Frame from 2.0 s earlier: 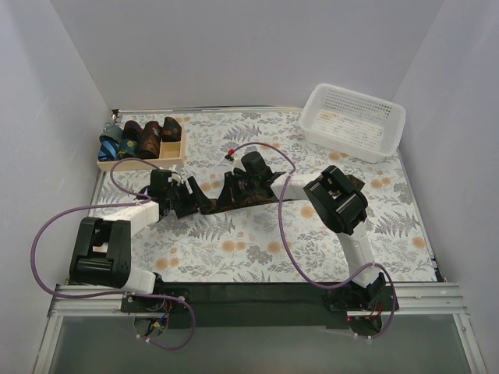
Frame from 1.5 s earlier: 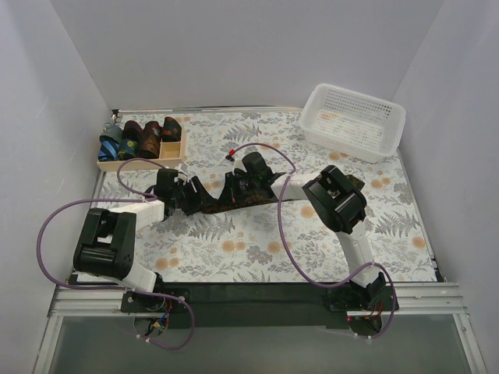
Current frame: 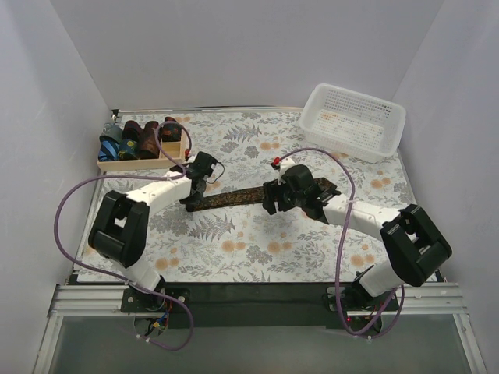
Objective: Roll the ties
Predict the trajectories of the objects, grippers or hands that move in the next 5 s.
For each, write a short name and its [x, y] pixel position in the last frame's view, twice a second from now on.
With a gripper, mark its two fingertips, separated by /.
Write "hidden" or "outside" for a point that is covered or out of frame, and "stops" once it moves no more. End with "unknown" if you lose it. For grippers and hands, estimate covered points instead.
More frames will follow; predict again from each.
brown patterned tie: [265, 194] [269, 194] [271, 194] [275, 194] [281, 193] stops
robot's left gripper: [193, 203]/[195, 202] [200, 205]/[202, 204] [205, 206]/[209, 204] [205, 205]/[214, 203] [209, 206]/[221, 202] [222, 203]/[237, 196] [231, 182]/[246, 172] [204, 176]/[216, 163] [188, 180]/[197, 165] [186, 187]/[196, 171] [194, 193]/[203, 178]
robot's right gripper: [264, 205]/[278, 199] [271, 205]/[286, 200] [272, 206]/[287, 200] [272, 207]/[287, 201] [272, 205]/[287, 200] [272, 203]/[287, 198] [272, 204]/[287, 198] [263, 200]/[276, 191] [232, 189]/[244, 179] [217, 192]/[228, 184] [221, 199]/[232, 191]

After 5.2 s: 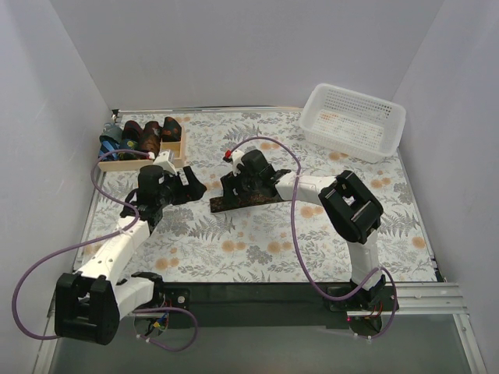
brown patterned tie: [285, 193] [285, 193] [285, 193] [285, 193] [284, 193] [278, 194] [264, 197] [260, 196] stops
robot's left gripper: [197, 195]/[206, 180] [207, 201]/[214, 186] [216, 206]/[222, 193] [223, 207]/[228, 195] [226, 204]/[228, 200] [225, 206]/[226, 203] [204, 207]/[206, 205] [191, 204]/[193, 202] [191, 199]/[194, 197] [200, 199]/[207, 197] [210, 199]/[220, 196]
robot's right gripper: [224, 200]/[234, 192] [229, 199]/[240, 191] [229, 199]/[238, 191] [229, 200]/[239, 192] [229, 199]/[238, 192] [244, 196]/[254, 190] [259, 201]/[270, 196] [268, 204]/[279, 198] stops

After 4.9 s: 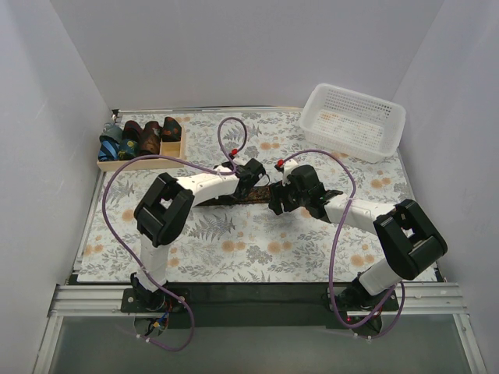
brown patterned tie: [257, 196] [257, 196] [257, 196] [257, 196] [257, 196] [257, 196] [257, 196] [257, 196] [252, 195] [243, 193] [234, 192]
robot's left gripper: [210, 199]/[220, 196] [215, 202]/[228, 198] [219, 181]/[239, 167] [187, 197]/[197, 175] [191, 201]/[200, 181] [197, 207]/[206, 189] [203, 203]/[211, 190] [209, 200]/[215, 192] [204, 200]/[209, 195] [178, 203]/[184, 200] [190, 201]/[202, 197]
robot's right gripper: [270, 205]/[282, 199] [270, 206]/[282, 200] [270, 201]/[282, 194] [251, 199]/[262, 190] [242, 201]/[251, 192] [242, 203]/[251, 194] [247, 207]/[257, 196] [248, 208]/[258, 197] [254, 204]/[265, 193] [260, 205]/[273, 195] [261, 204]/[274, 194]

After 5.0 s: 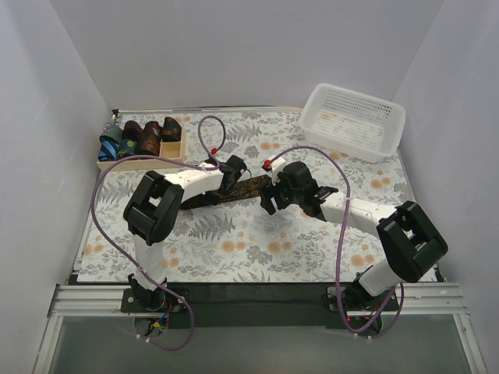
robot's left gripper: [191, 201]/[203, 197] [200, 203]/[215, 197] [201, 193]/[217, 177] [187, 210]/[193, 186] [191, 208]/[195, 189] [192, 205]/[196, 188] [197, 201]/[201, 189] [202, 198]/[208, 190] [202, 199]/[208, 192] [194, 200]/[202, 195] [205, 201]/[216, 196]

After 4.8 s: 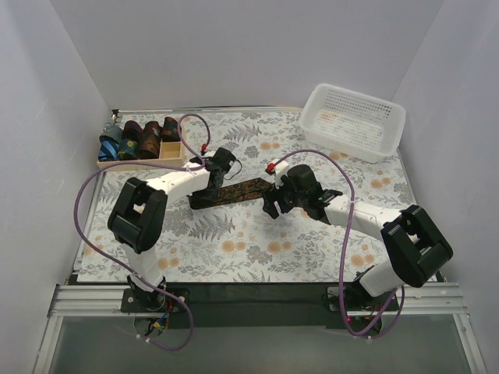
brown patterned tie: [231, 193] [239, 193] [242, 193] [245, 193] [246, 192] [246, 192] [246, 192] [247, 192] [247, 192] [239, 194] [223, 196]
robot's left gripper: [199, 200]/[208, 195] [211, 201]/[225, 195] [219, 199]/[233, 192] [232, 200]/[246, 193] [231, 197]/[248, 186] [202, 204]/[211, 181] [213, 203]/[217, 182] [218, 203]/[222, 186] [221, 200]/[223, 187] [217, 198]/[219, 192] [195, 200]/[199, 194]
robot's right gripper: [264, 208]/[276, 198] [266, 210]/[278, 200] [269, 209]/[282, 199] [279, 207]/[294, 200] [279, 205]/[294, 198] [277, 205]/[292, 197] [277, 209]/[291, 200] stops

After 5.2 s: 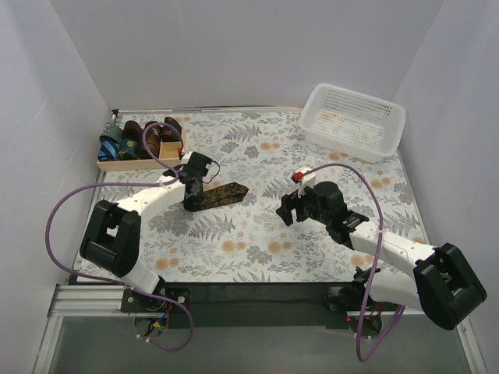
brown patterned tie: [216, 196] [222, 197] [226, 197] [227, 197] [226, 196] [226, 196] [225, 196] [230, 198] [248, 210] stops
robot's left gripper: [192, 201]/[198, 196] [200, 201]/[207, 198] [212, 201]/[227, 195] [227, 200]/[242, 194] [218, 186]/[237, 172] [195, 197]/[209, 179] [196, 194]/[209, 176] [189, 188]/[203, 170] [182, 186]/[197, 168] [178, 185]/[191, 166] [176, 184]/[189, 165]
robot's right gripper: [277, 210]/[291, 201] [278, 210]/[292, 200] [278, 209]/[292, 200] [278, 208]/[293, 199] [269, 215]/[282, 202] [247, 205]/[254, 193] [233, 202]/[237, 196] [236, 207]/[239, 203] [257, 225]/[261, 220] [246, 209]/[256, 190] [234, 216]/[243, 194]

